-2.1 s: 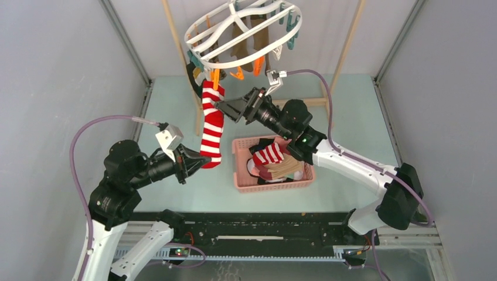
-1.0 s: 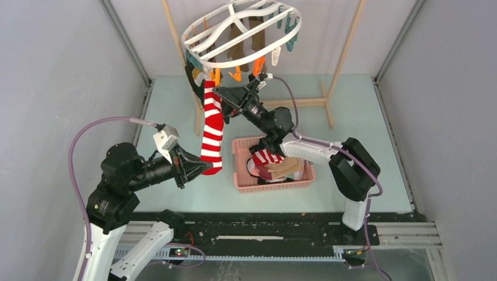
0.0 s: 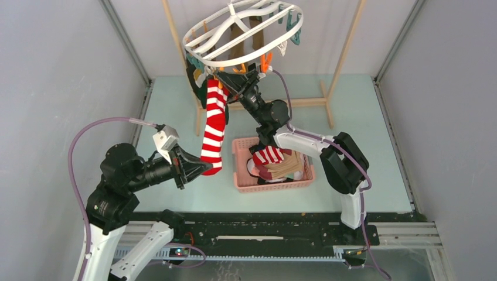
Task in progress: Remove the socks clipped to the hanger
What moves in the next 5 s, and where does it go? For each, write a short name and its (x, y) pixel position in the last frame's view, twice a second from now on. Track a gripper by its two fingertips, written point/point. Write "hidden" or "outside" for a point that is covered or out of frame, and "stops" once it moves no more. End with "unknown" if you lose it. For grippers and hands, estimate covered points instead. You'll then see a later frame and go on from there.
red and white striped sock: (214, 127) (208, 156) (200, 195) (208, 169) (205, 179) (198, 172) (200, 160) (198, 160) (199, 166) (217, 156) (244, 149)
green snowman sock with dots: (217, 100) (216, 99) (217, 99) (212, 99) (206, 98) (208, 94) (199, 93) (198, 91) (191, 88) stops
green sock with white and orange cuff: (205, 90) (206, 91) (206, 90) (203, 87) (201, 88) (200, 84) (203, 82) (204, 80) stops
white round clip hanger: (243, 34) (243, 35) (245, 34) (242, 36) (242, 36) (240, 36) (237, 36) (234, 36) stops
robot's left gripper: (213, 163)/(213, 163) (213, 165)/(213, 165) (212, 170)/(212, 170) (211, 171)/(211, 171) (209, 163)/(209, 163) (208, 156)/(208, 156) (208, 148)/(208, 148) (207, 151)/(207, 151) (207, 151)/(207, 151) (206, 150)/(207, 151) (201, 152)/(214, 172)
robot's right gripper: (216, 70)/(209, 75) (216, 69)/(213, 71) (216, 69)/(210, 73) (217, 95)/(211, 105) (207, 144)/(202, 149) (213, 159)/(207, 162) (211, 160)/(208, 162) (204, 153)/(203, 153) (200, 169)/(202, 163) (201, 160)/(201, 160) (248, 149)/(248, 149)

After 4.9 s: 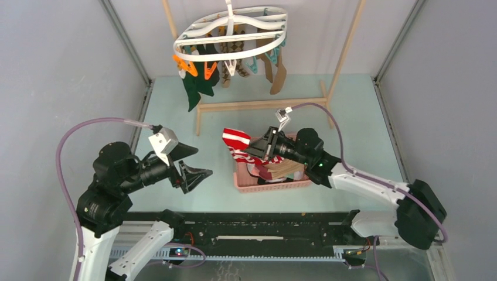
red and white striped sock: (240, 147) (258, 160) (259, 162) stops
green snowman sock with dots: (192, 88) (194, 89) (194, 89) (194, 89) (196, 89) (195, 89) (195, 89) (196, 94) (196, 109) (203, 119) (206, 121)
green sock with white and orange cuff: (203, 78) (203, 78) (203, 78) (203, 78) (203, 78) (203, 78) (203, 78) (203, 79) (204, 83) (210, 90) (216, 91)
white round clip hanger: (231, 36) (231, 36) (231, 36) (231, 36) (231, 36) (231, 36) (231, 36) (233, 35) (239, 35) stops
robot's left gripper: (200, 149)/(213, 169) (199, 155)/(214, 175) (191, 147)/(209, 159) (179, 138)/(197, 141) (171, 133)/(188, 131) (158, 132)/(176, 126) (151, 134)/(167, 126) (155, 137)/(171, 130) (164, 136)/(178, 133) (182, 128)/(193, 130) (196, 120)/(203, 125)
robot's right gripper: (241, 149)/(241, 149) (266, 164)/(266, 164) (265, 156)/(271, 156) (257, 162)/(257, 162) (257, 154)/(267, 154) (201, 118)/(221, 112) (186, 103)/(203, 97) (192, 93)/(192, 93) (194, 118)/(194, 118) (200, 133)/(200, 133) (206, 135)/(206, 135)

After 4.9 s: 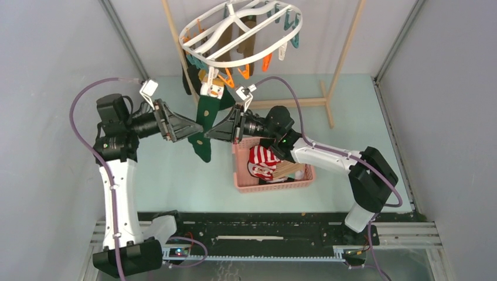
green snowman sock with dots: (206, 121) (207, 121) (208, 122) (208, 121) (206, 120) (205, 120) (205, 120) (205, 118) (204, 120) (202, 136) (200, 147)
green sock with white and orange cuff: (218, 91) (208, 92) (208, 92) (212, 92) (209, 92) (205, 92) stops
robot's left gripper: (195, 122)/(202, 126) (198, 118)/(204, 121) (203, 118)/(205, 120) (204, 115)/(204, 115) (202, 114)/(202, 114) (202, 116)/(202, 116) (202, 117)/(202, 117) (202, 119)/(202, 119) (202, 121)/(202, 121) (202, 130)/(202, 130) (201, 132)/(201, 132)
robot's right gripper: (204, 135)/(204, 135) (207, 134)/(207, 134) (208, 135)/(208, 135) (208, 135)/(208, 135) (211, 122)/(216, 119) (205, 93)/(212, 93) (204, 72)/(208, 73) (205, 70)/(206, 71) (203, 68)/(203, 69) (201, 69)/(204, 71) (203, 103)/(209, 103)

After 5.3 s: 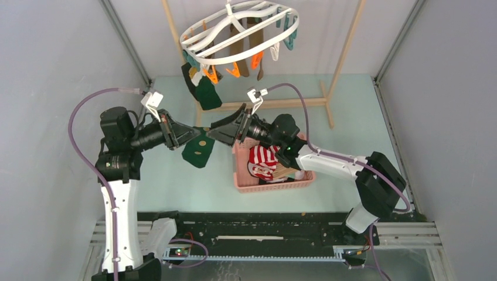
green snowman sock with dots: (199, 147) (199, 151) (206, 150) (244, 160) (247, 160) (248, 163) stops
green sock with white and orange cuff: (205, 90) (202, 86) (201, 87) (199, 86) (198, 84) (198, 84) (198, 82) stops
robot's left gripper: (200, 131)/(200, 131) (200, 131)/(200, 131) (195, 128)/(206, 134) (187, 130)/(203, 133) (183, 131)/(199, 133) (173, 129)/(190, 127) (166, 129)/(182, 125) (166, 128)/(182, 124) (166, 130)/(181, 125) (166, 134)/(182, 129) (166, 135)/(182, 131)
robot's right gripper: (207, 133)/(211, 125) (201, 149)/(203, 140) (209, 143)/(209, 143) (251, 158)/(251, 158) (248, 155)/(249, 155) (246, 143)/(248, 142) (253, 166)/(253, 166) (234, 143)/(249, 140) (205, 105)/(220, 99) (189, 84)/(198, 77) (196, 92)/(196, 92)

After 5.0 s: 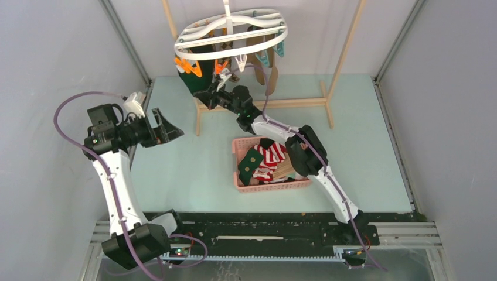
green sock with white and orange cuff: (196, 79) (195, 80) (196, 80) (199, 90) (204, 103) (212, 114) (213, 118) (213, 117) (210, 117) stops
white round clip hanger: (231, 36) (233, 36) (234, 36) (237, 35) (241, 35) stops
robot's left gripper: (166, 135)/(182, 132) (163, 132)/(180, 129) (164, 132)/(180, 129) (163, 132)/(180, 129) (167, 132)/(183, 131) (184, 130)/(197, 134) (198, 130)/(207, 138) (206, 131)/(211, 137) (210, 137)/(210, 137) stops
robot's right gripper: (196, 92)/(196, 92) (197, 81)/(210, 71) (190, 84)/(200, 75) (191, 88)/(191, 88) (200, 109)/(200, 109) (207, 124)/(207, 124) (209, 128)/(209, 128) (208, 125)/(208, 125) (204, 121)/(204, 120) (204, 106)/(210, 105) (202, 74)/(205, 76)

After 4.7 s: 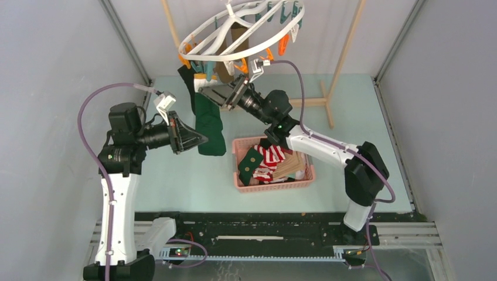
green sock with white and orange cuff: (208, 116) (207, 116) (207, 116) (207, 133) (208, 148) (207, 149) (206, 152) (208, 153) (229, 154) (264, 156) (277, 164)
robot's left gripper: (208, 138)/(208, 138) (207, 137)/(207, 137) (207, 138)/(207, 138) (207, 141)/(207, 141) (206, 145)/(206, 145) (205, 146)/(205, 146) (205, 146)/(205, 146) (204, 146)/(204, 146) (196, 141)/(209, 153) (192, 139)/(207, 151) (183, 134)/(200, 142)
robot's right gripper: (201, 88)/(207, 87) (203, 70)/(204, 73) (204, 62)/(202, 64) (204, 62)/(203, 62) (203, 85)/(202, 91) (206, 130)/(206, 134) (212, 143)/(207, 145) (210, 149)/(208, 149) (225, 149)/(225, 149) (270, 156)/(270, 156) (286, 156)/(299, 158)

